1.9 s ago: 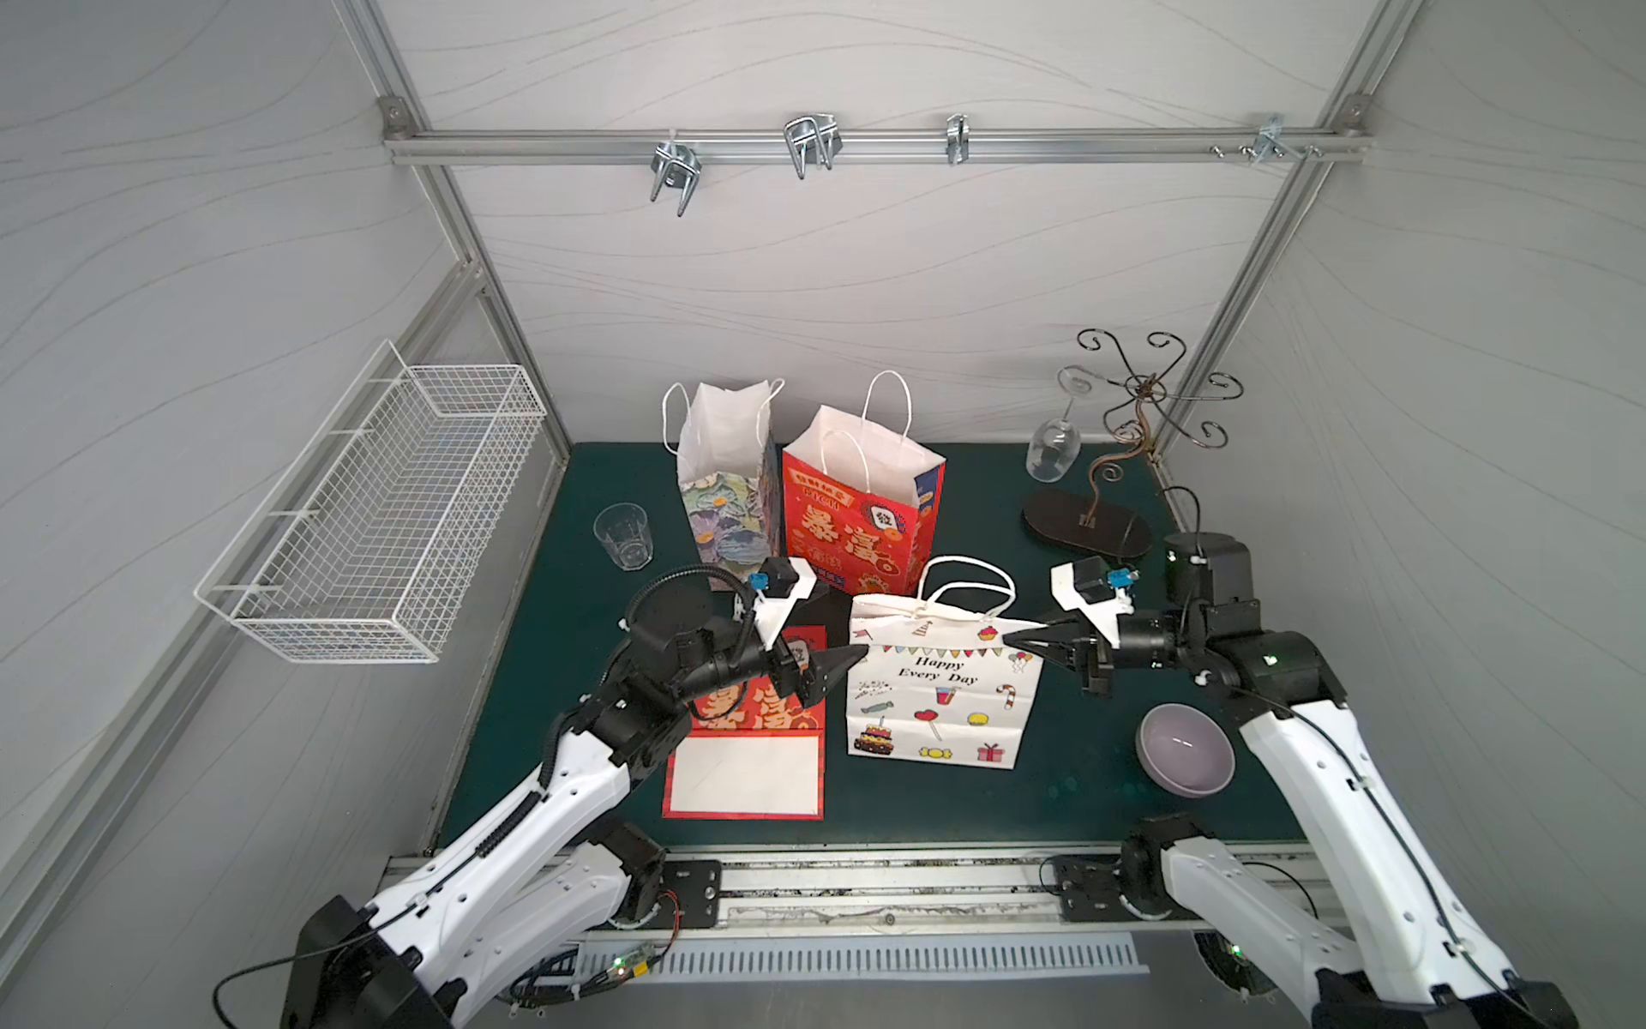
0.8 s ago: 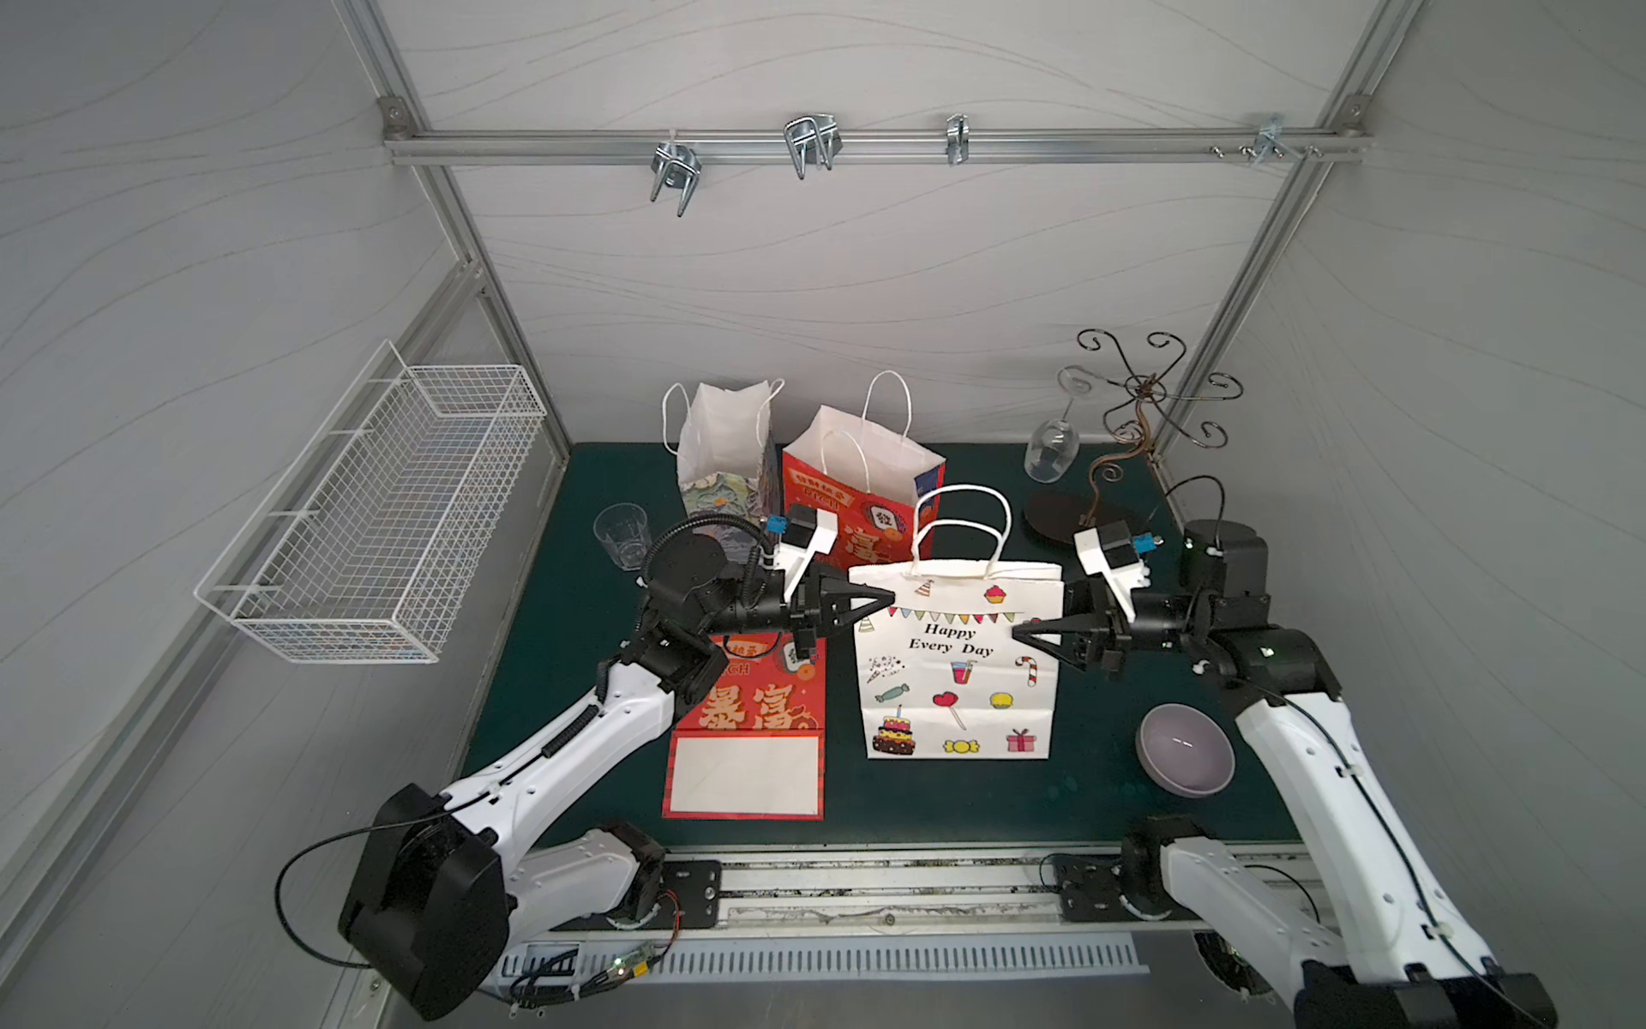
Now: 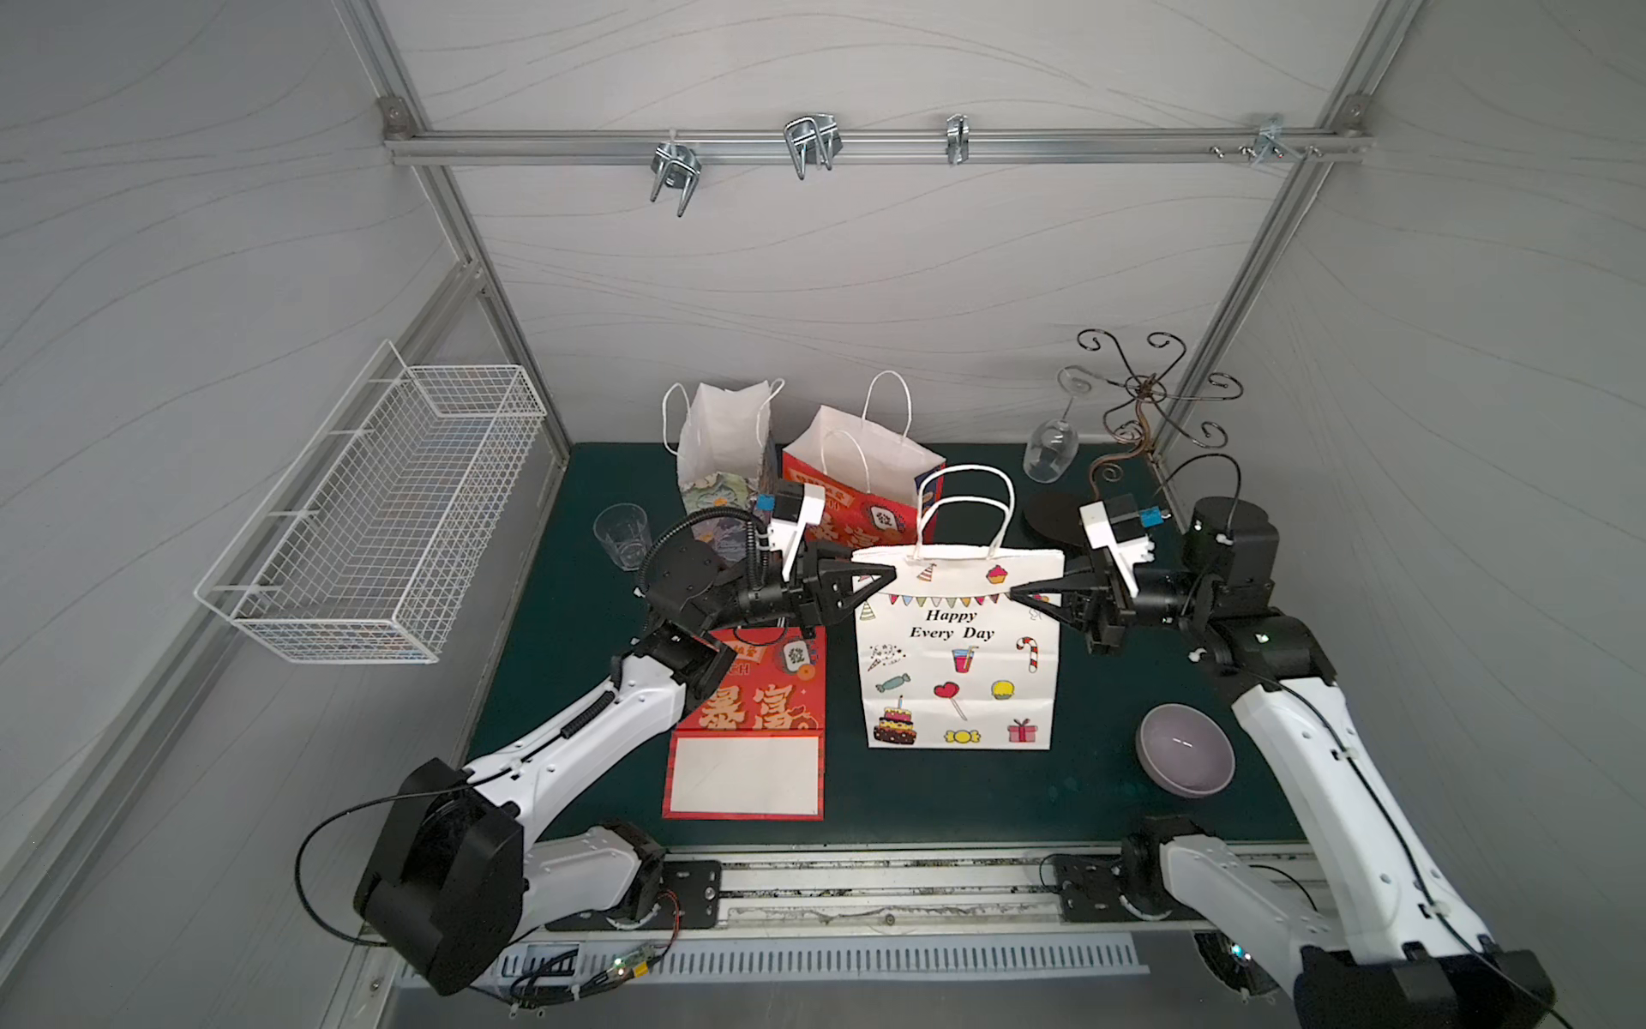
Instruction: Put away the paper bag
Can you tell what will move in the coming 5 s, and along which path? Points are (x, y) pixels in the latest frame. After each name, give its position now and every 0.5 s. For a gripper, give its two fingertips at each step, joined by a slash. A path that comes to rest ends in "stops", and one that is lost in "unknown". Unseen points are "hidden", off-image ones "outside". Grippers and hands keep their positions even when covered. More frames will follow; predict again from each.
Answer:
white Happy Every Day paper bag: (957, 646) (954, 636) (953, 627) (949, 623) stops
robot's left gripper: (891, 561)/(893, 570) (888, 555)/(893, 578) (886, 571)/(888, 581) (881, 604)/(881, 604) (879, 622)/(879, 622) (878, 640)/(879, 642) (876, 641)/(880, 656) (877, 627)/(883, 649) (888, 611)/(888, 611) stops
robot's right gripper: (1011, 591)/(1011, 589) (1012, 576)/(1012, 575) (1008, 566)/(1008, 565) (1007, 560)/(1007, 559) (1008, 549)/(1008, 547) (1007, 546)/(1007, 544) (1007, 545)/(1007, 543) (1007, 546)/(1007, 545) (1008, 553)/(1007, 527) (1009, 543)/(1009, 522) (1005, 567)/(1004, 566)

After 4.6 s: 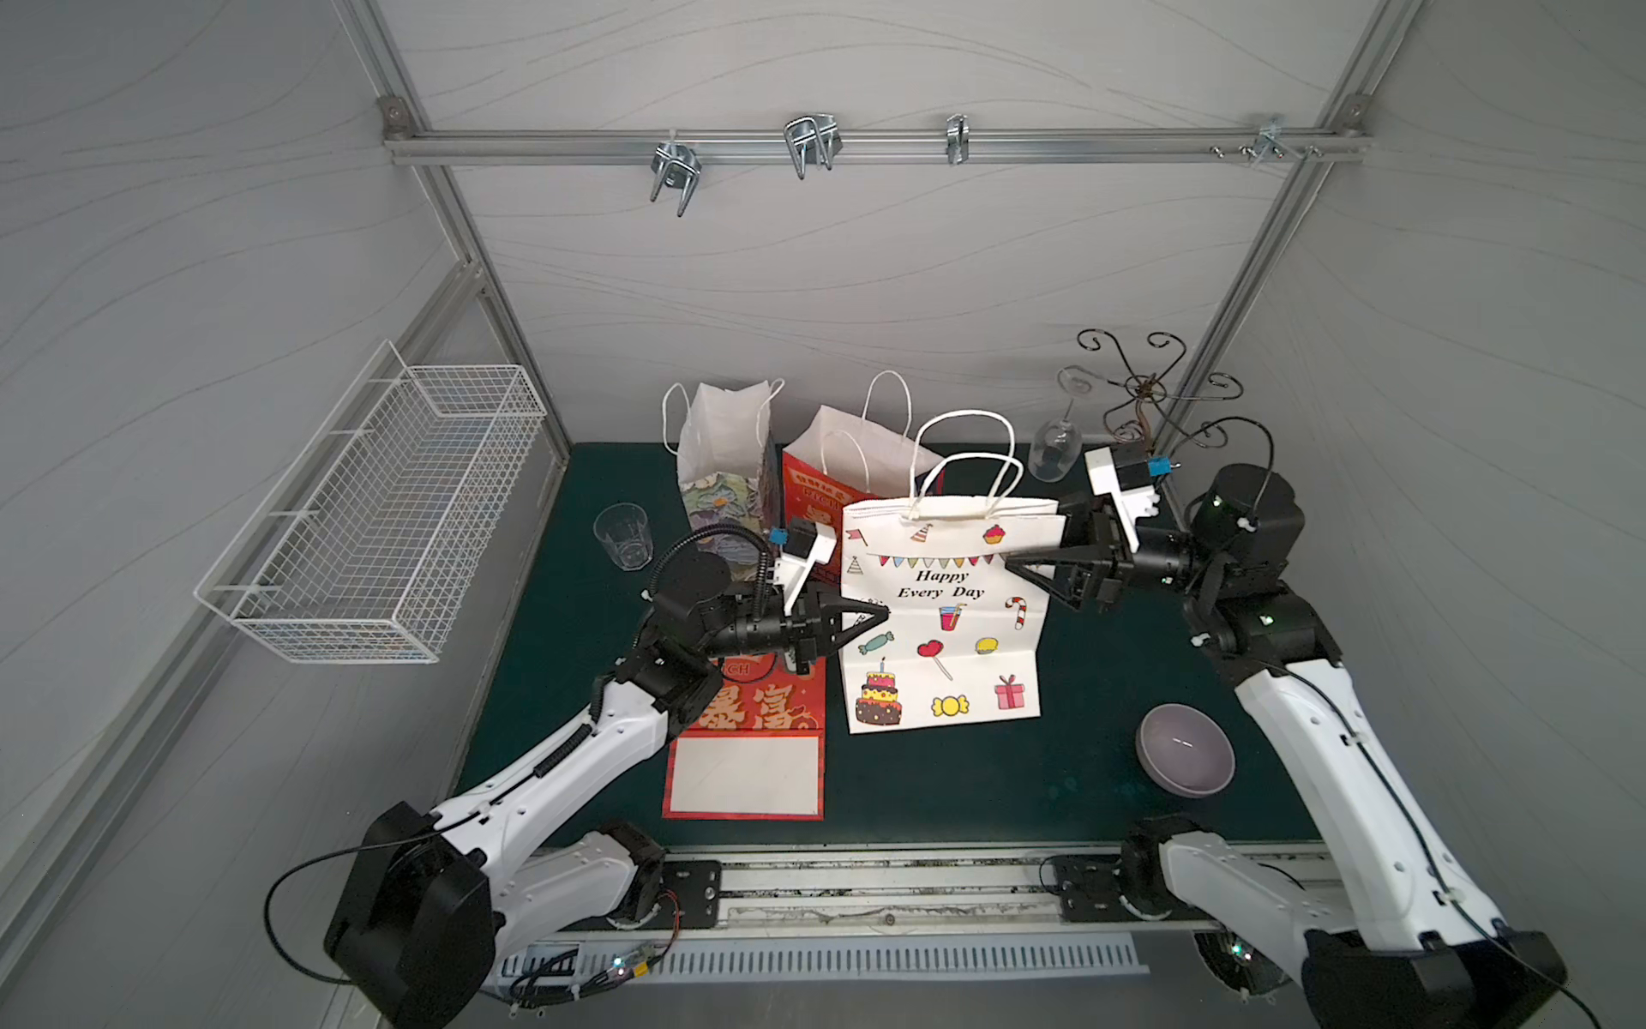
white Happy Every Day paper bag: (946, 612) (948, 613) (950, 614) (951, 614) (950, 608) (949, 603) (939, 583) (940, 571) (950, 564) (960, 570) (970, 579)
robot's left gripper: (888, 614)/(888, 614) (888, 616)/(888, 616) (888, 612)/(888, 612) (886, 609)/(886, 609) (886, 606)/(886, 606) (886, 603)/(886, 603) (877, 586)/(877, 586) (877, 574)/(877, 574) (888, 583)/(888, 583) (901, 601)/(901, 601) (905, 613)/(905, 613)
robot's right gripper: (1008, 558)/(1008, 520) (1006, 575)/(1004, 564) (1003, 593)/(1003, 592) (1010, 615)/(1007, 601) (1013, 634)/(1006, 605) (1011, 637)/(1006, 615) (1036, 638)/(1068, 589) (1046, 656)/(1086, 610) (1011, 667)/(1023, 601) (1009, 642)/(1017, 580) (1011, 623)/(1011, 598)

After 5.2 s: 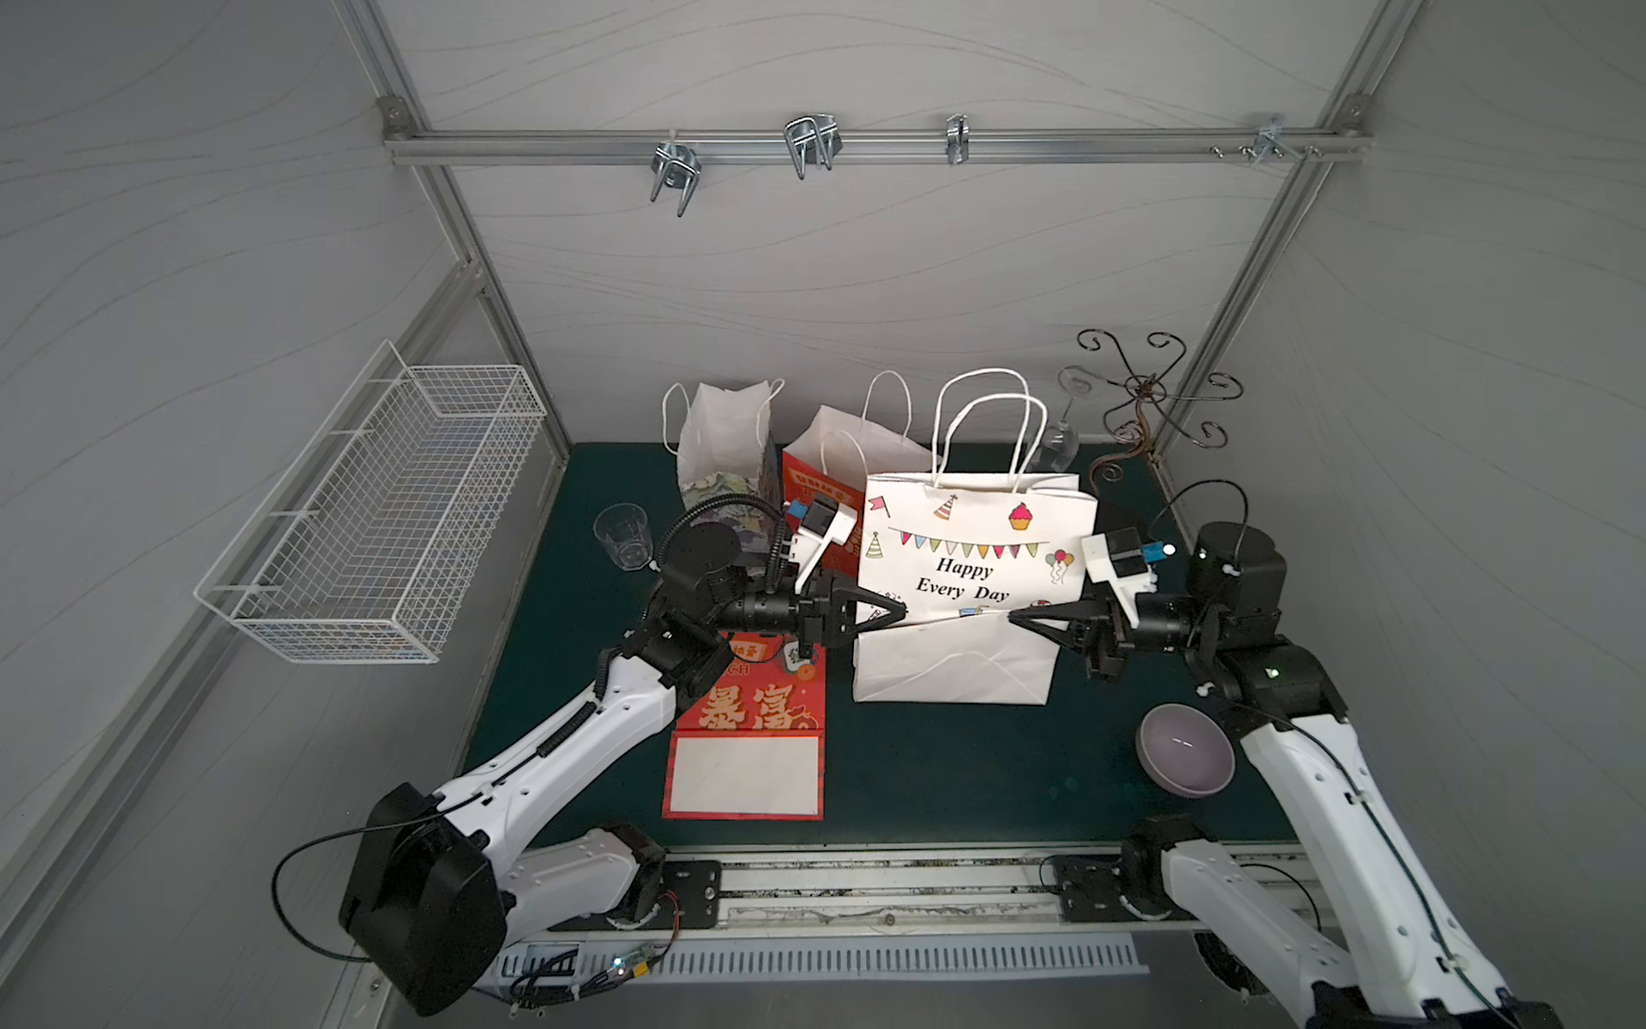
white Happy Every Day paper bag: (970, 584) (980, 566) (990, 543) (966, 563) (955, 574) (948, 564) (947, 552) (953, 546) (959, 540) (964, 556) (964, 563)
robot's left gripper: (905, 613)/(905, 613) (848, 544)/(872, 573) (839, 571)/(869, 621) (873, 593)/(885, 641) (886, 611)/(886, 612) (887, 598)/(887, 598) (890, 594)/(890, 594) (894, 590)/(894, 590) (893, 582)/(893, 582) (893, 588)/(893, 589) (893, 596)/(893, 596)
robot's right gripper: (1011, 613)/(1011, 610) (1020, 603)/(1020, 602) (1025, 585)/(1025, 583) (1007, 599)/(1007, 597) (1003, 599)/(1003, 597) (1024, 658)/(1021, 602) (1018, 641)/(1031, 584) (1025, 654)/(1016, 617) (1025, 628)/(1019, 611) (1022, 596)/(1022, 595) (1022, 583)/(1021, 581)

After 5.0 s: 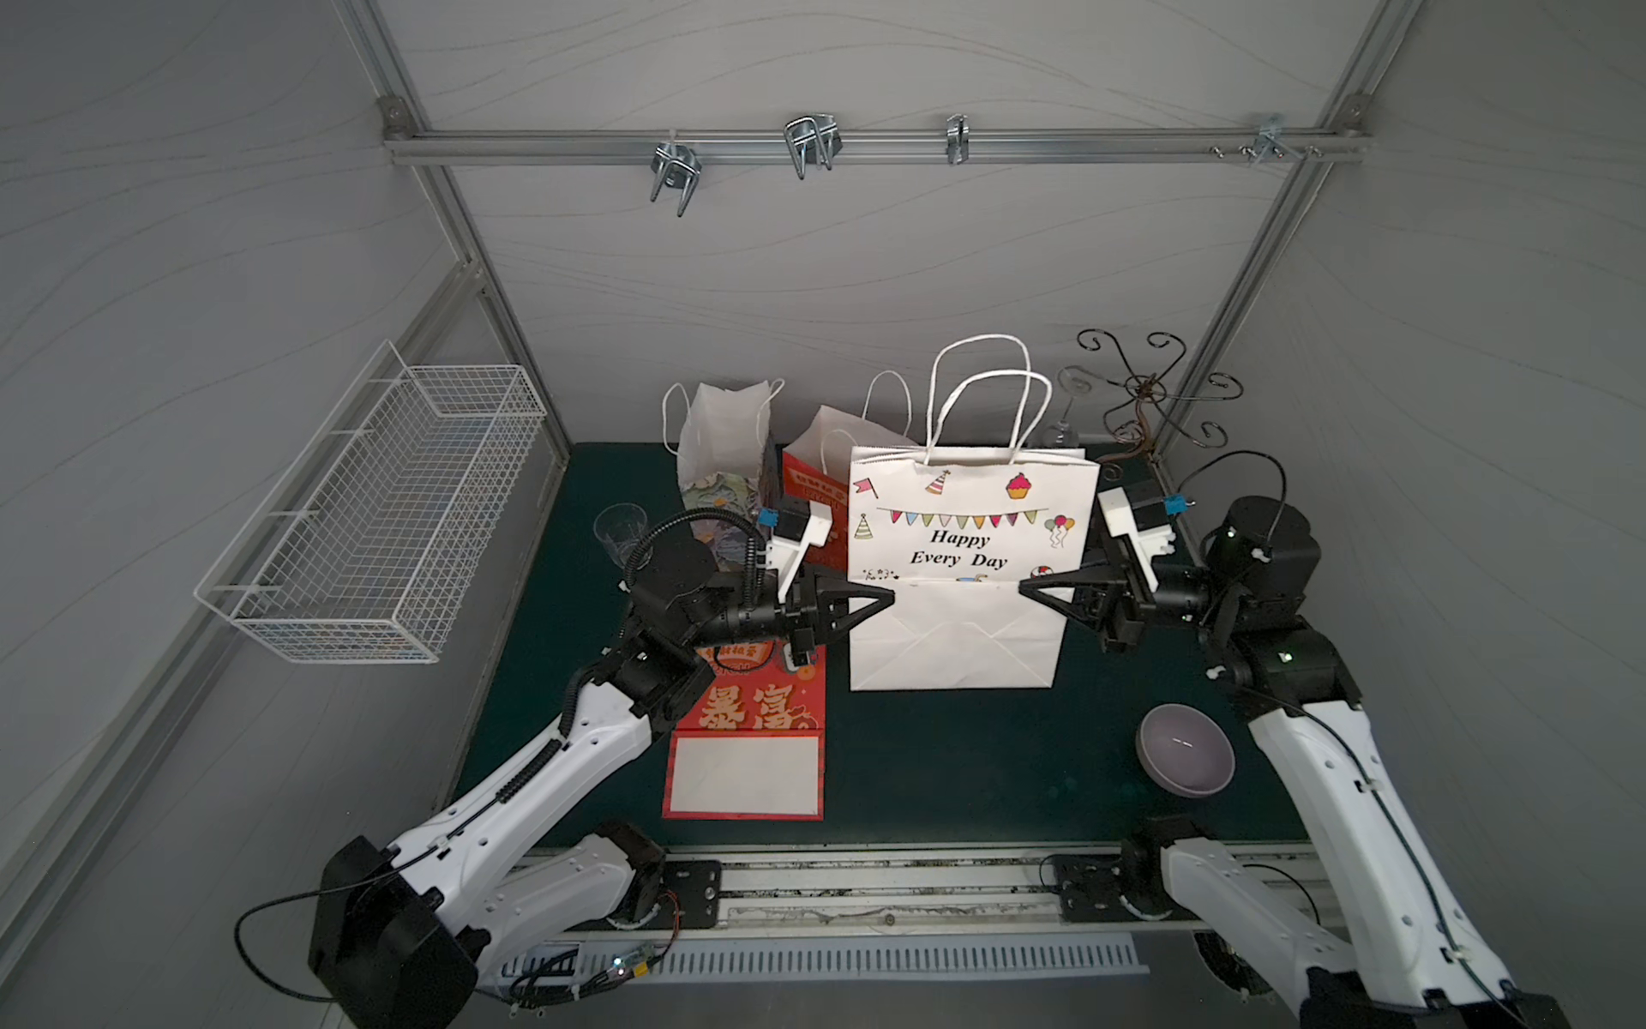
white Happy Every Day paper bag: (964, 563) (962, 579) (959, 592) (957, 602) (957, 605) (964, 568) (967, 551) stops
robot's right gripper: (1022, 583)/(1021, 581) (1021, 569)/(1021, 565) (1021, 559)/(1020, 548) (1028, 547)/(1028, 530) (1035, 552)/(1037, 514) (1032, 623)/(1042, 568) (1024, 626)/(1017, 588) (1013, 598)/(1012, 596) stops

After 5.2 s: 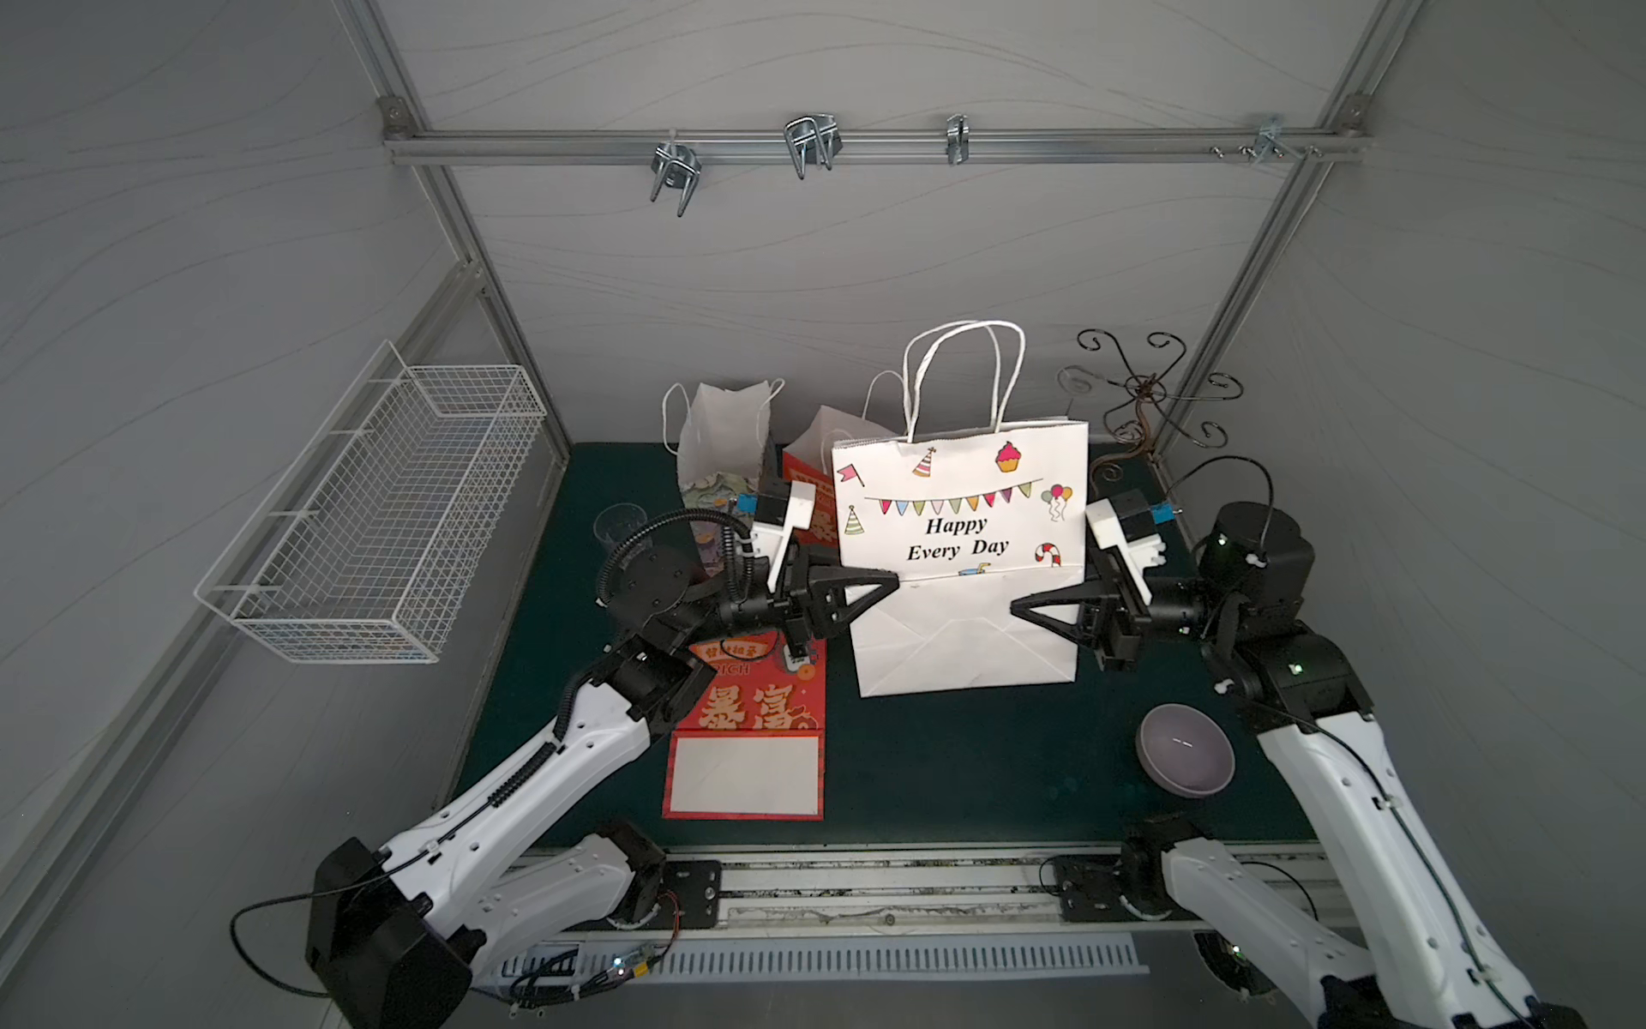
white Happy Every Day paper bag: (962, 556) (962, 558) (959, 571) (957, 579) (950, 593) (939, 607) (903, 663) (834, 726) (766, 737) (745, 706) (745, 713)
robot's left gripper: (895, 570)/(897, 578) (894, 542)/(897, 572) (884, 513)/(891, 540) (875, 496)/(879, 509) (867, 484)/(871, 496) (724, 476)/(786, 496) (611, 576)/(686, 548) (506, 635)/(584, 583) (493, 668)/(568, 609) (506, 676)/(578, 618) (527, 675)/(598, 619)
robot's right gripper: (1013, 604)/(1012, 602) (1014, 607)/(1013, 606) (1012, 613)/(1011, 611) (1010, 618)/(1010, 617) (1009, 624)/(1008, 622) (986, 643)/(986, 642) (949, 692)/(949, 691) (866, 778)/(866, 777) (774, 770)/(776, 769) (749, 714)/(751, 714) (771, 724)/(772, 724)

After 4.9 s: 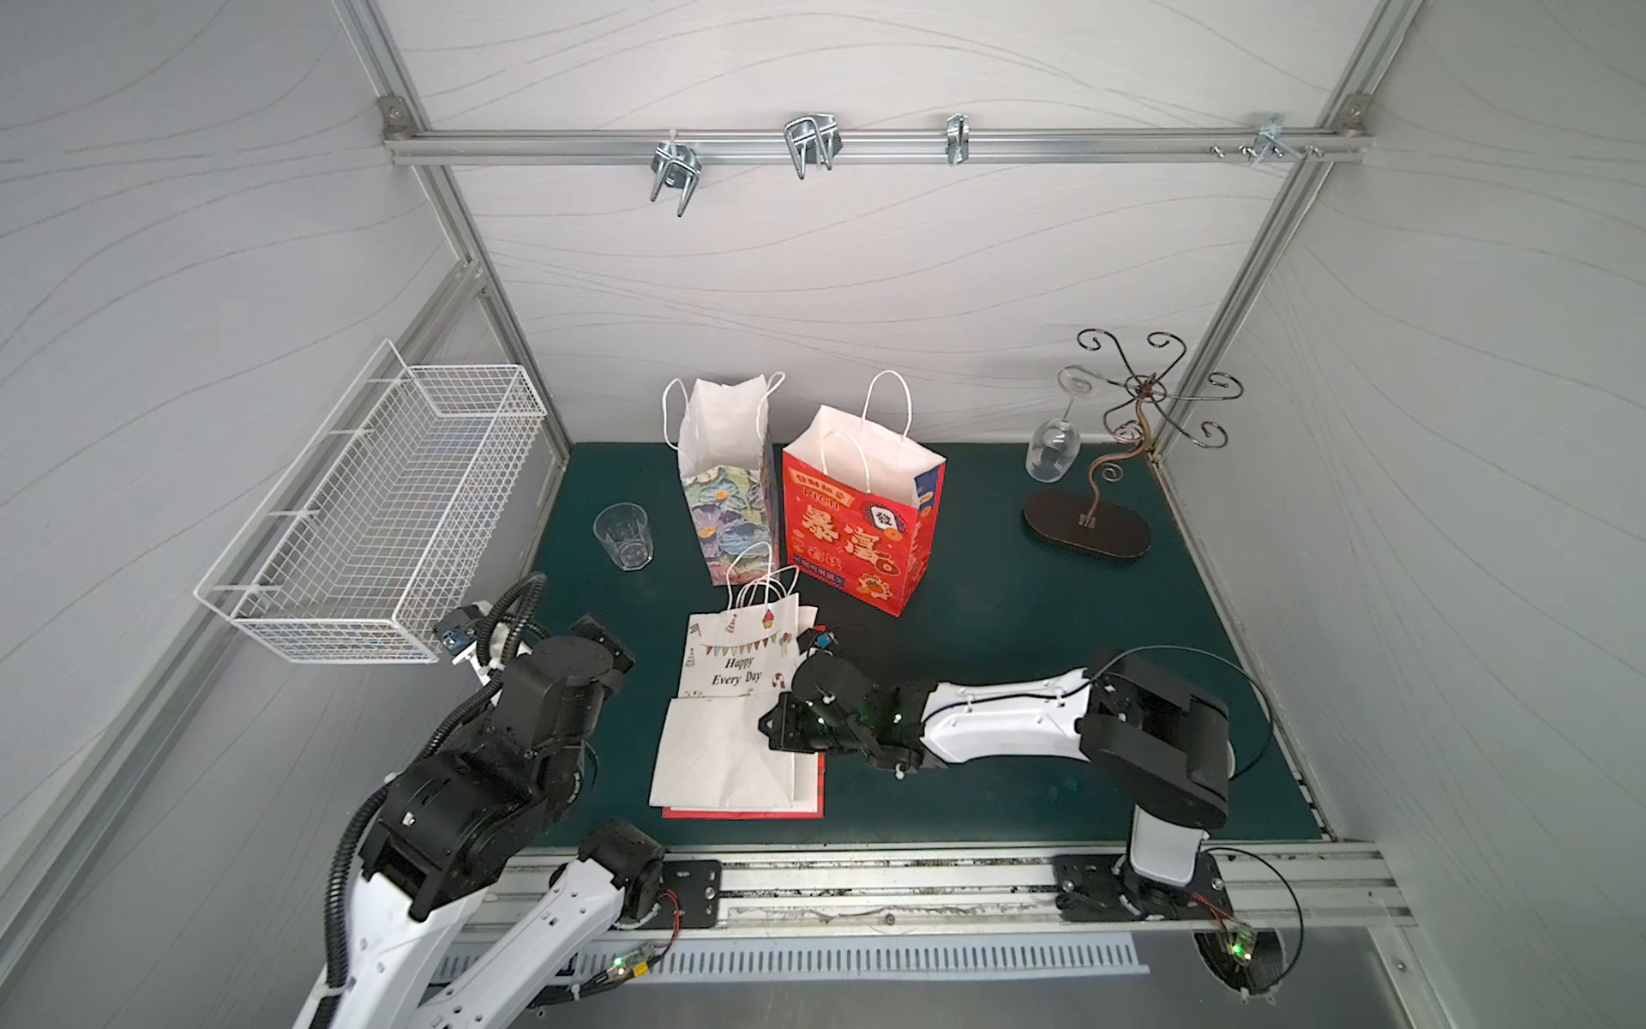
red paper bag with white interior: (862, 509) (862, 509) (862, 509) (862, 509) (862, 509) (862, 509) (862, 509) (862, 509) (874, 519) (905, 543) (946, 605)
robot's left gripper: (522, 675)/(594, 618) (542, 671)/(614, 618) (576, 641)/(650, 603) (660, 578)/(733, 574) (746, 561)/(808, 575) (719, 558)/(784, 556) (715, 562)/(778, 553) (707, 561)/(768, 548) (704, 560)/(765, 547) (715, 565)/(778, 560) (807, 576)/(855, 605)
robot's right gripper: (762, 722)/(763, 722) (774, 717)/(808, 713) (863, 699)/(909, 678) (984, 627)/(1034, 611) (1040, 549)/(1086, 552) (932, 523)/(958, 501) (882, 487)/(899, 452) (842, 500)/(852, 474) (851, 495)/(851, 494) (904, 525)/(904, 524) (959, 604)/(959, 602)

